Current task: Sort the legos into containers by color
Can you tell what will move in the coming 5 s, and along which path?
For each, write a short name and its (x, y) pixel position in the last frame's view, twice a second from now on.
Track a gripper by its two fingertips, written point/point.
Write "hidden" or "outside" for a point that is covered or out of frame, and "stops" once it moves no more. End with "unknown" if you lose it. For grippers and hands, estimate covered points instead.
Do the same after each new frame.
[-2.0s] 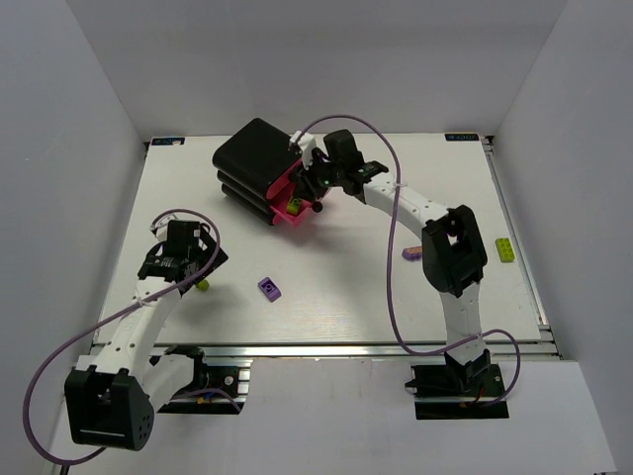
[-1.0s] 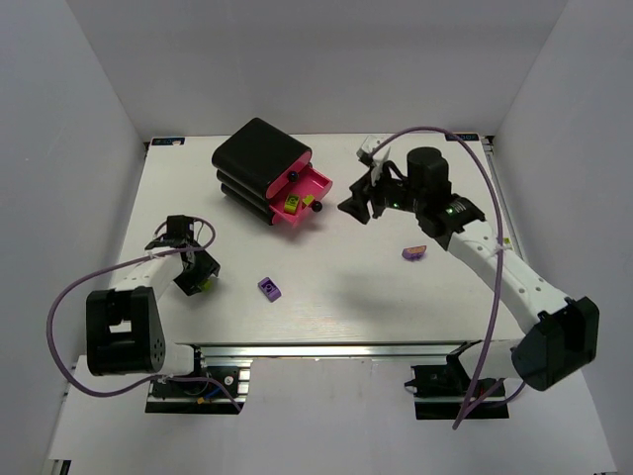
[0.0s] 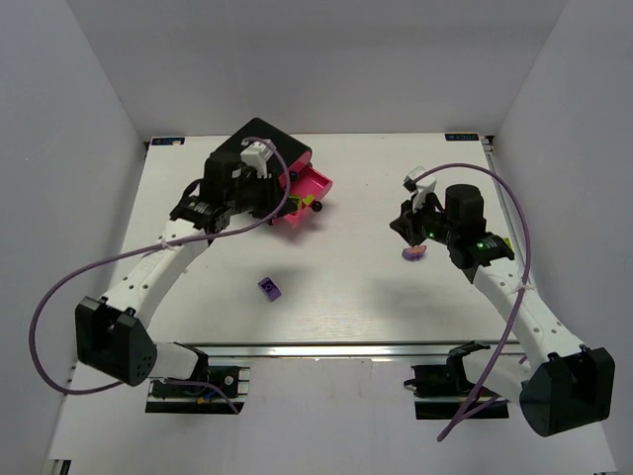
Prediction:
small lime green brick: (292, 201) hidden hidden hidden hidden hidden hidden (313, 182) stops
long lime green brick: (505, 249) hidden hidden hidden hidden hidden hidden (505, 249) (496, 248) (478, 245) (402, 196)
robot's left gripper: (289, 205)/(296, 206) (295, 196)/(303, 198) (312, 176)/(320, 179) (315, 168)/(322, 172) (307, 169)/(315, 174) (306, 173)/(318, 180) (315, 187)/(337, 202) (293, 221)/(316, 242) (295, 223)/(319, 243) (294, 223)/(318, 243) (280, 219)/(307, 236)
robot's right gripper: (391, 223)/(392, 223) (402, 217)/(402, 217) (405, 220)/(405, 220) (411, 218)/(412, 217) (414, 218)/(421, 214) (422, 217)/(433, 213) (471, 230)/(501, 224) (492, 242)/(522, 232) (493, 250)/(518, 242) (491, 248)/(502, 245) (391, 188)/(397, 180)

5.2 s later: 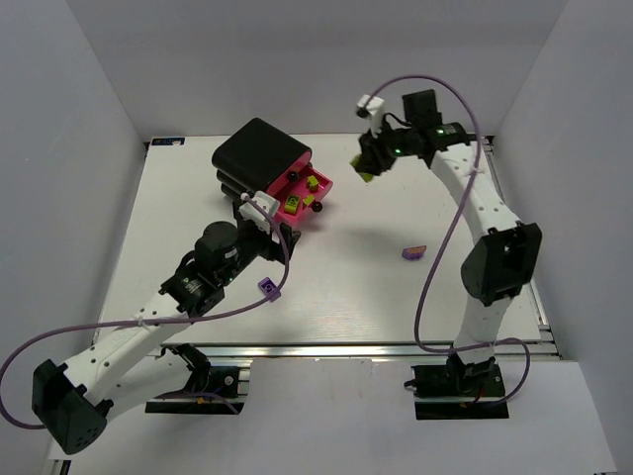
long lime green brick: (362, 167) (316, 171) (307, 177) (301, 188) (301, 193) (301, 192) (303, 190) hidden hidden hidden hidden
pink drawer with black knob: (299, 194) (299, 194) (299, 194) (299, 194) (299, 194) (298, 193) (294, 189) (284, 183) stops
robot's left gripper: (271, 214)/(299, 231) (249, 205)/(281, 218) (248, 204)/(280, 218) (246, 204)/(279, 217) (247, 204)/(278, 217) (260, 209)/(265, 211) (259, 209)/(268, 213) (257, 208)/(266, 212) stops
robot's right gripper: (356, 168)/(362, 160) (309, 162)/(316, 157) (301, 171)/(308, 169) (295, 172)/(307, 171) (315, 175)/(315, 175) (318, 210)/(318, 210) (317, 207)/(317, 207) (295, 198)/(295, 198) (290, 196)/(290, 196) (289, 201)/(300, 190) (302, 204)/(314, 197)

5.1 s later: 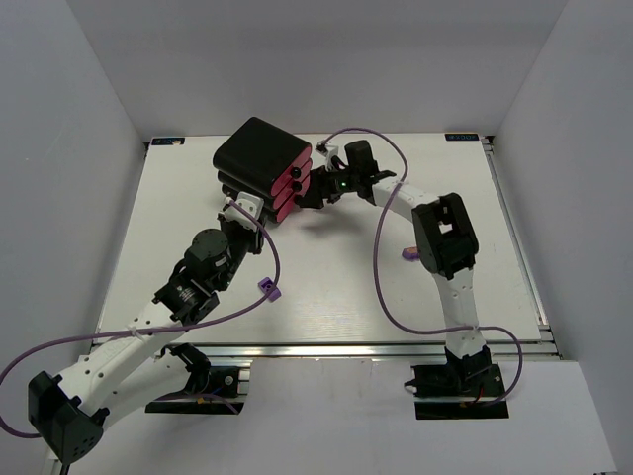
pink drawer with black knob: (281, 191) (281, 191) (283, 192) (289, 196) (300, 203) stops
robot's left gripper: (254, 209)/(266, 214) (255, 210)/(266, 215) (254, 210)/(266, 215) (254, 209)/(266, 214) (264, 216)/(291, 225) (264, 265)/(292, 254) (260, 285)/(285, 269) (262, 289)/(280, 276) (269, 288)/(277, 284) (295, 217)/(303, 222) (309, 197)/(315, 204)
robot's right gripper: (300, 205)/(312, 197) (296, 205)/(307, 200) (295, 200)/(301, 198) (309, 209)/(314, 207) (316, 219)/(327, 215) (353, 208)/(371, 197) (367, 216)/(379, 208) (373, 214)/(385, 206) (376, 215)/(388, 209) (383, 212)/(395, 205) (387, 210)/(401, 202)

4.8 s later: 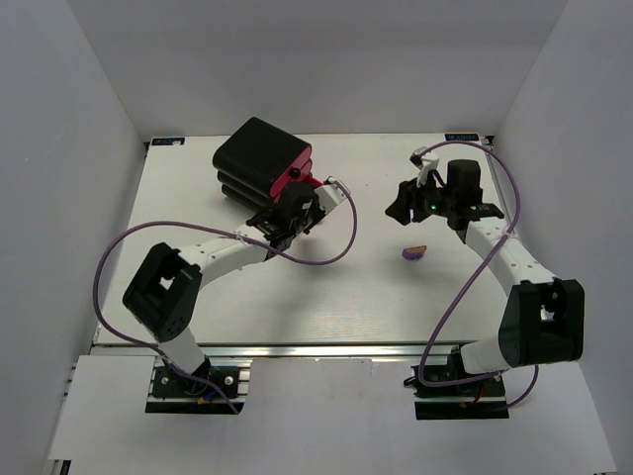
curved purple and orange brick: (414, 253) (414, 253) (414, 253) (414, 253) (414, 253) hidden hidden hidden (286, 215) stops
robot's left gripper: (309, 203)/(315, 210) (305, 187)/(317, 200) (309, 186)/(309, 186) (249, 216)/(276, 228) (237, 230)/(266, 241) (229, 228)/(259, 239) (225, 228)/(255, 240) stops
robot's right gripper: (386, 210)/(400, 203) (387, 218)/(406, 205) (401, 250)/(405, 227) (412, 263)/(406, 235) (417, 255)/(415, 248) (353, 218)/(351, 210) (312, 204)/(308, 197) (303, 209)/(291, 188) (312, 189)/(312, 189) (333, 211)/(333, 211) (320, 202)/(321, 202)

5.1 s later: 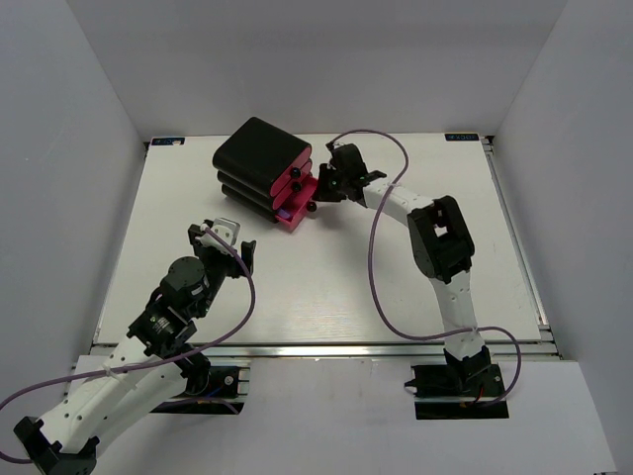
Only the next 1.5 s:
pink drawer with black knob: (295, 200) (283, 193) stops
robot's left gripper: (223, 229)/(254, 240) (222, 229)/(253, 240) (224, 229)/(255, 240) (266, 239)/(293, 257)
robot's right gripper: (314, 197)/(318, 197) (300, 189)/(308, 192) (307, 199)/(317, 202) (351, 188)/(377, 178)

